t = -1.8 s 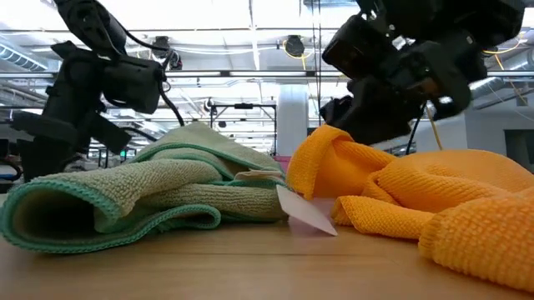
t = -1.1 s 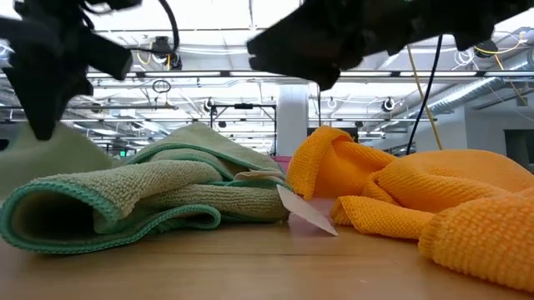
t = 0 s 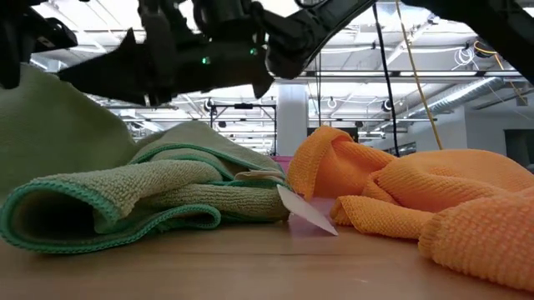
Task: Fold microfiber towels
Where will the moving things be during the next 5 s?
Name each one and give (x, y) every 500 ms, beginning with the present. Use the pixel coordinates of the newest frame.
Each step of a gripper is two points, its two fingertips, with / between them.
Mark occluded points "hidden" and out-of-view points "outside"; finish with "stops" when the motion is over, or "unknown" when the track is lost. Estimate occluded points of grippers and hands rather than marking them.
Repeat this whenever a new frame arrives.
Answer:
green microfiber towel: (104, 146) (104, 144) (104, 143) (104, 142) (106, 143) (106, 143) (106, 143) (106, 143) (108, 109) (185, 43) (146, 48)
robot's left gripper: (16, 92)/(16, 91) (38, 89)/(37, 89) (45, 82)/(43, 82) (53, 79)/(51, 79) (27, 74)/(10, 59) outside outside outside outside outside outside
robot's right gripper: (64, 73)/(77, 86) (68, 77)/(70, 81) (63, 72)/(69, 82) (68, 84)/(68, 85) (77, 96)/(77, 96) (84, 102)/(84, 102) (85, 104)/(85, 104) (84, 103)/(84, 103) (87, 44)/(87, 44) outside outside

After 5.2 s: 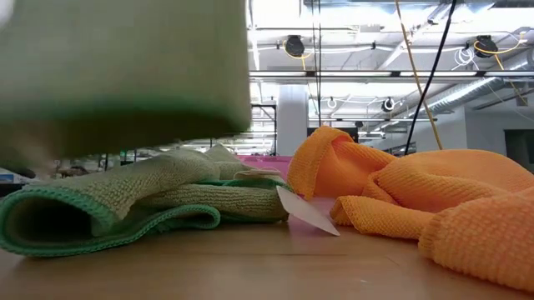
green microfiber towel: (125, 54) (159, 99) (186, 136) (188, 138) (190, 137) (191, 135) (185, 107) (166, 46) (203, 80) (212, 99) (211, 109)
robot's left gripper: outside (144, 25)/(144, 25) (159, 80)/(158, 81) (173, 80)/(173, 80) (178, 78)/(177, 78) (177, 78)/(177, 78) (188, 27)/(188, 26) outside outside (169, 40)/(169, 40) (168, 51)/(168, 51)
robot's right gripper: outside (238, 57)/(238, 57) (242, 109)/(246, 114) (258, 80)/(262, 91) (240, 73)/(246, 80) (242, 102)/(243, 102) (258, 7)/(258, 7) outside outside (274, 25)/(274, 25) (269, 31)/(270, 31)

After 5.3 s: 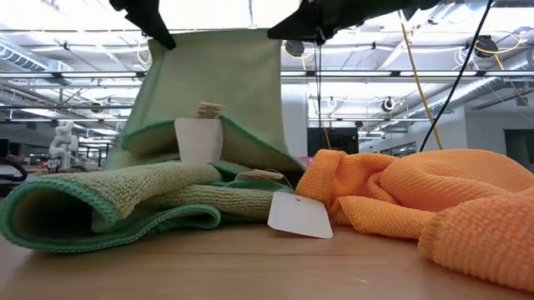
green microfiber towel: (210, 115) (204, 112) (202, 117) (199, 115) (196, 127) (190, 138) (191, 130) (192, 134) (188, 140) (186, 147) (188, 154)
robot's left gripper: (166, 51)/(166, 51) (167, 47)/(167, 47) (162, 50)/(162, 50) (142, 55)/(141, 55) (130, 81)/(129, 81) (129, 102)/(128, 102) (157, 58)/(157, 58) (140, 91)/(140, 91) (124, 110)/(124, 110) (124, 117)/(123, 117) (118, 134)/(100, 127)
robot's right gripper: (272, 40)/(272, 40) (269, 26)/(269, 26) (265, 49)/(265, 49) (272, 45)/(272, 45) (274, 74)/(274, 74) (254, 105)/(254, 105) (248, 64)/(248, 64) (254, 86)/(254, 87) (260, 96)/(260, 96) (264, 115)/(264, 115) (291, 120)/(281, 128)

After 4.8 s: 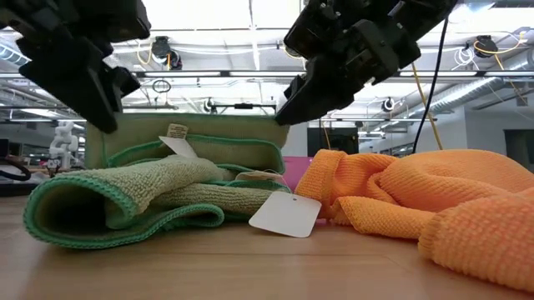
green microfiber towel: (185, 152) (192, 157) (192, 157) (192, 157) (189, 155) (183, 145) (179, 137) (182, 137) (183, 131) (203, 90) (239, 67)
green microfiber towel: (150, 202) (150, 202) (150, 202) (148, 199) (140, 189) (136, 194) (133, 198) (133, 198) (130, 198) (125, 198) (125, 198)
robot's left gripper: (123, 136)/(114, 133) (113, 104)/(88, 91) (129, 98)/(104, 94) (155, 148)/(144, 172) (147, 166)/(143, 176) (146, 136)/(145, 136) (152, 119)/(152, 119) (157, 124)/(156, 124) (152, 128)/(152, 128) (172, 72)/(172, 72) (225, 35)/(226, 36)
robot's right gripper: (278, 120)/(274, 124) (305, 129)/(292, 137) (302, 130)/(295, 134) (297, 123)/(294, 125) (292, 127)/(290, 127) (273, 146)/(276, 128) (250, 164)/(249, 129) (251, 175)/(243, 136) (245, 152)/(244, 146) (255, 54)/(255, 53) (283, 38)/(283, 38)

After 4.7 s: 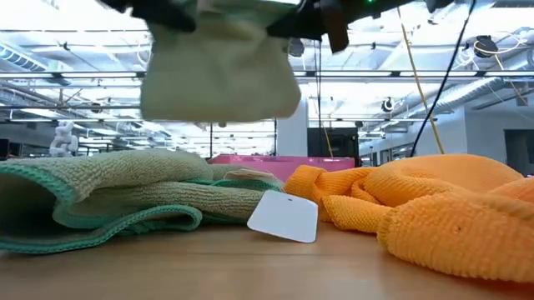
green microfiber towel: (220, 60) (252, 72) (265, 118) (268, 132) (274, 140) (278, 144) (279, 149) (279, 154) (278, 162) (277, 168) (277, 169)
robot's left gripper: (195, 29)/(195, 29) (237, 43)/(237, 43) (247, 95)/(248, 96) (251, 116)/(251, 117) (258, 123)/(259, 123) (259, 127)/(259, 126) (254, 142)/(254, 141) (252, 152)/(253, 151) (244, 155)/(248, 155) (242, 152)/(249, 151) (259, 128)/(261, 128)
robot's right gripper: (268, 32)/(269, 32) (290, 54)/(290, 54) (295, 94)/(295, 94) (300, 118)/(300, 118) (311, 133)/(311, 133) (319, 135)/(319, 135) (329, 141)/(328, 142) (318, 154)/(317, 154) (311, 157)/(311, 160) (307, 156)/(307, 156) (296, 146)/(296, 145)

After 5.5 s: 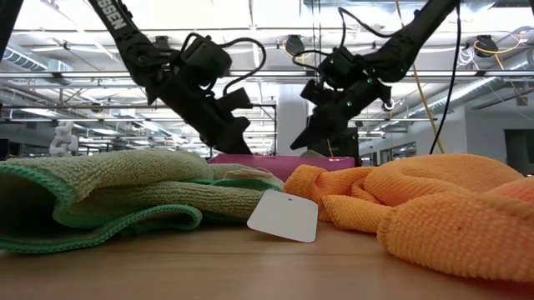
robot's left gripper: (254, 160)/(254, 160) (249, 163)/(249, 163) (262, 131)/(263, 131) (254, 172)/(254, 172) (258, 133)/(259, 133) (243, 172)/(243, 172) (240, 124)/(240, 124) (233, 79)/(233, 78) (250, 90)/(259, 76) (329, 94)/(359, 84) (295, 170)/(327, 171)
robot's right gripper: (293, 149)/(293, 149) (300, 174)/(300, 173) (290, 147)/(290, 147) (295, 178)/(295, 178) (284, 141)/(284, 141) (288, 168)/(288, 168) (294, 124)/(294, 124) (370, 115)/(370, 115) (405, 114)/(405, 114) (458, 119)/(458, 119) (445, 106)/(444, 106)

